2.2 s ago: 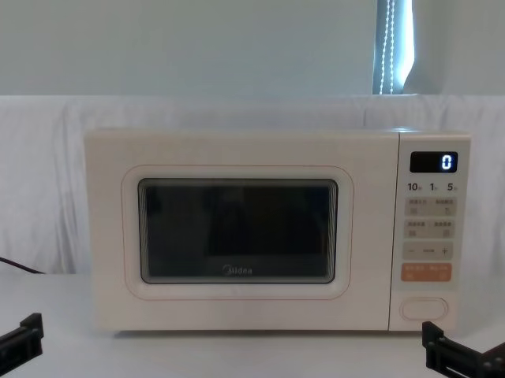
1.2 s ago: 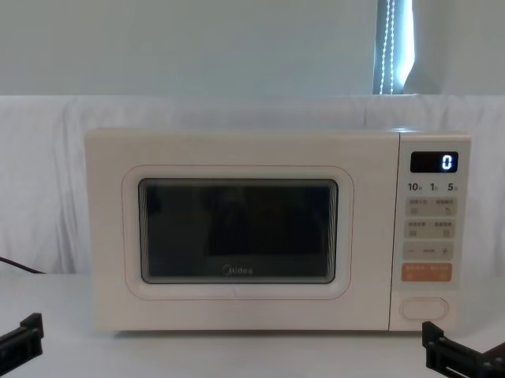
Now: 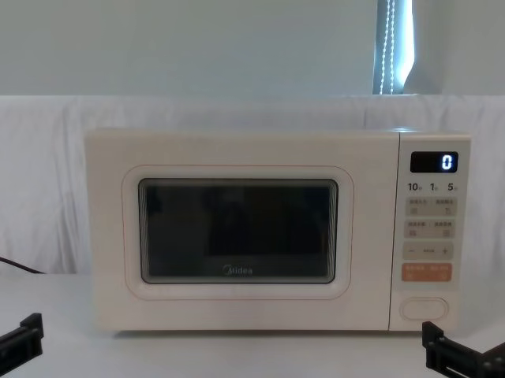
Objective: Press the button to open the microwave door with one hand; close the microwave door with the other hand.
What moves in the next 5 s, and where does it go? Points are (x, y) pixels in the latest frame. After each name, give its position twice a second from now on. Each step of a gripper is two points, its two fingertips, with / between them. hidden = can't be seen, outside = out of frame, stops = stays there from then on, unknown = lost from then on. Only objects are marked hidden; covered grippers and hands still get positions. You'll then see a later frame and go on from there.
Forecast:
right gripper: (428, 333)/(503, 333) (428, 333)/(503, 333) (445, 331)/(496, 330) (461, 328)/(486, 327) (471, 327)/(481, 325) (471, 327)/(481, 325) (463, 316)/(473, 315) (448, 310)/(457, 309) (433, 307)/(441, 306) (428, 307)/(437, 307) (428, 308)/(436, 307)

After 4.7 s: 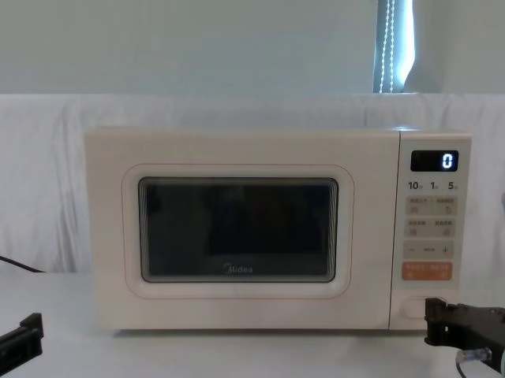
cream microwave door with window: (243, 231) (243, 231) (243, 231) (244, 233) (246, 239) (248, 246) (215, 258) (167, 258) stops
right gripper: (428, 307)/(437, 306) (428, 309)/(436, 308) (428, 308)/(436, 307) (427, 307)/(435, 307) (424, 306)/(432, 305) (421, 305)/(430, 304) (425, 306)/(433, 305) (434, 307)/(443, 306) (450, 315)/(459, 314) (478, 317)/(485, 316) (499, 318)/(503, 317)

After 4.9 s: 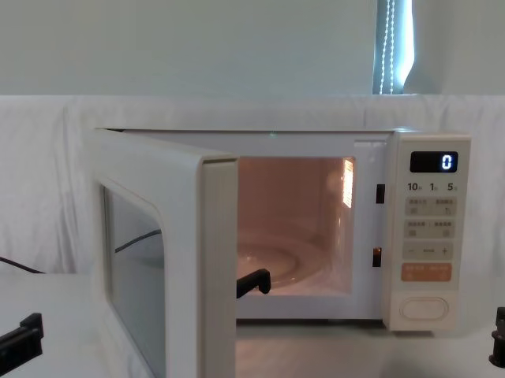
left gripper: (0, 324)/(35, 324) (0, 324)/(35, 324) (0, 324)/(35, 324) (0, 324)/(35, 324) (0, 324)/(35, 324) (0, 324)/(29, 324) (0, 323)/(18, 323) outside outside outside outside
right gripper: (500, 318)/(503, 317) (495, 317)/(503, 317) (483, 317)/(503, 317) (467, 317)/(503, 317) (463, 317)/(503, 317) stops

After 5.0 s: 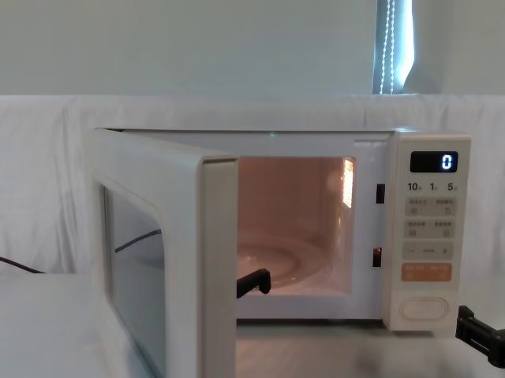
cream microwave door with window: (167, 258) (179, 258) (190, 258) (223, 256) (242, 251) (247, 246) (247, 242) (246, 236) (245, 233) stops
left gripper: outside outside (133, 172)/(142, 172) (172, 160)/(182, 161) (209, 160)/(218, 161) (222, 154)/(230, 154) (229, 147)/(237, 148) (235, 150)/(243, 151) (242, 151)/(250, 152) (249, 151)/(257, 152) (253, 150)/(261, 151)

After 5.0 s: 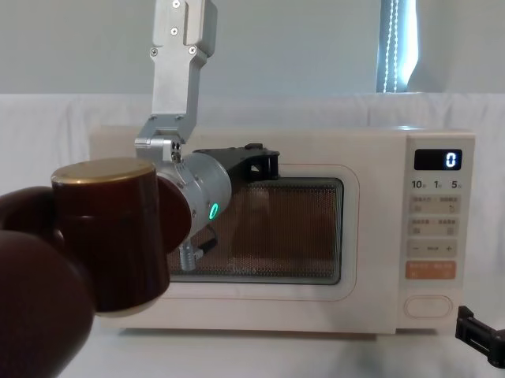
left gripper: (253, 150)/(261, 151) (259, 149)/(267, 150) (261, 150)/(269, 151) (215, 177)/(223, 178) (146, 216)/(155, 217) (89, 255)/(97, 256) (72, 268)/(81, 269) (72, 267)/(81, 268) (72, 267)/(81, 267) (66, 266)/(89, 265) (52, 266)/(106, 263)

